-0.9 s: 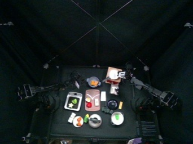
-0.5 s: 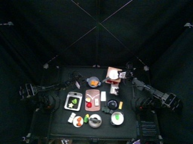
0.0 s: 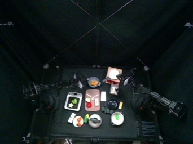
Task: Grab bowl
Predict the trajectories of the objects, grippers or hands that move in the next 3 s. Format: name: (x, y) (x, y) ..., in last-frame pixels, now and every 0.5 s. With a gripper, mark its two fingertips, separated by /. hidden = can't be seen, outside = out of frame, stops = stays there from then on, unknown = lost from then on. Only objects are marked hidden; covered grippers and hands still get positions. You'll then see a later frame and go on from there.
right gripper: (116, 76)/(117, 74) (114, 85)/(115, 82) (114, 86)/(115, 83) (115, 87)/(115, 84) stops

